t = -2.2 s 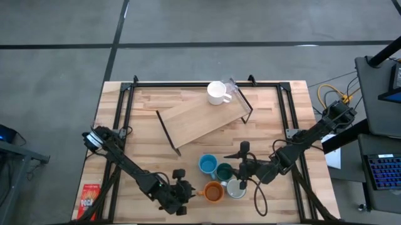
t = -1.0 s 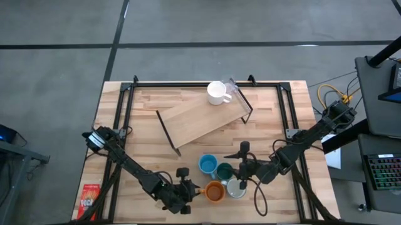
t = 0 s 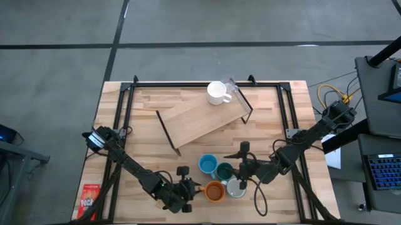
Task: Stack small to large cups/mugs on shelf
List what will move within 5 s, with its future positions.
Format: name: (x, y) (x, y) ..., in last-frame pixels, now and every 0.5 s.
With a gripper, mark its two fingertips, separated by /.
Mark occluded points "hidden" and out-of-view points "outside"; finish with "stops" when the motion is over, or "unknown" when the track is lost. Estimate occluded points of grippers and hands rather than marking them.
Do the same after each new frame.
orange mug: (214, 191) (214, 191) (214, 191) (214, 192) (214, 194) (211, 200) (201, 204) (198, 195) (201, 184) (200, 190) (200, 190)
robot's left gripper: (201, 185)/(202, 189) (201, 185)/(202, 189) (201, 185)/(202, 189) (201, 185)/(202, 188) (202, 189)/(202, 190) (201, 190)/(201, 191) (196, 187)/(196, 187) (196, 176)/(196, 176) (195, 164)/(195, 164) (195, 173)/(195, 173) (196, 174)/(196, 174)

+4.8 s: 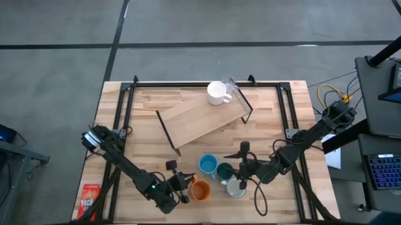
orange mug: (200, 190) (201, 191) (201, 193) (202, 196) (198, 167) (200, 129) (201, 115) (200, 108) (197, 106) stops
robot's left gripper: (195, 174)/(195, 174) (197, 177)/(197, 177) (198, 178)/(198, 178) (200, 179)/(200, 179) (190, 153)/(190, 153) (194, 113)/(194, 113) (194, 100)/(194, 100) (189, 95)/(189, 95) (185, 95)/(185, 95) stops

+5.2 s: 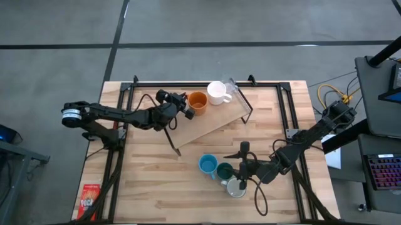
robot's left gripper: (186, 93)/(186, 93) (185, 92)/(185, 92) (186, 91)/(186, 91) (187, 91)/(187, 91) (188, 91)/(188, 91) (187, 92)/(190, 94) (187, 96)/(191, 100) (185, 110)/(188, 113) (189, 145)/(189, 150) (190, 166)/(189, 171) (189, 174)/(188, 179)
robot's right gripper: (223, 167)/(223, 158) (223, 167)/(223, 158) (223, 167)/(223, 158) (223, 167)/(223, 158) (223, 167)/(223, 158) (223, 167)/(223, 158) (223, 168)/(223, 158) (222, 167)/(223, 157) (231, 184)/(230, 174) (239, 203)/(236, 192) (228, 222)/(226, 211)

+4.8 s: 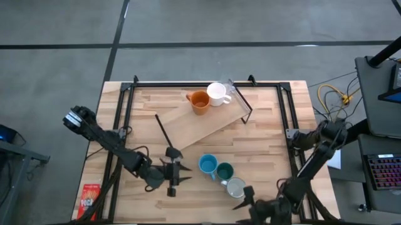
robot's left gripper: (191, 173)/(191, 178) (187, 174)/(187, 179) (181, 184)/(181, 189) (179, 183)/(179, 189) (179, 184)/(180, 189) (181, 186)/(181, 191) stops
robot's right gripper: (235, 220)/(232, 209) (214, 213)/(215, 202) (196, 202)/(199, 190) (209, 203)/(213, 193) (216, 215)/(219, 205) (208, 212)/(211, 202) outside/(198, 220) (190, 215)/(190, 215) (195, 209)/(196, 209) (199, 204)/(199, 204) (204, 198)/(205, 198)

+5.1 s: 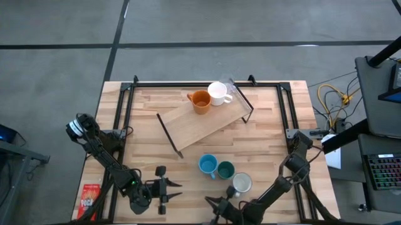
light gray mug: (242, 183) (244, 181) (246, 178) (246, 177) (246, 177) (247, 178) (249, 175) (251, 173) stops
robot's right gripper: (205, 197)/(205, 197) (209, 193)/(210, 192) (206, 190)/(210, 184) (205, 184)/(209, 179) (204, 180)/(208, 176) (207, 184)/(208, 183) (210, 184)/(214, 179) (211, 184)/(215, 178) (213, 178)/(217, 173) (211, 173)/(216, 168) (213, 171)/(213, 170)

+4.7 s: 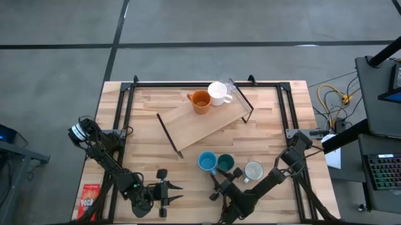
blue mug: (207, 162) (206, 162) (205, 150) (203, 137) (200, 125) (194, 122) (190, 117) (188, 116) (187, 114) (185, 112) (184, 111)
robot's right gripper: (211, 172)/(215, 168) (213, 172)/(214, 171) (206, 186)/(206, 185) (208, 161)/(209, 160) (206, 134)/(207, 133) (198, 133)/(200, 132) (195, 127)/(197, 127) (192, 126)/(194, 125) (191, 122)/(192, 122) (187, 121)/(189, 120) (187, 120)/(189, 119)

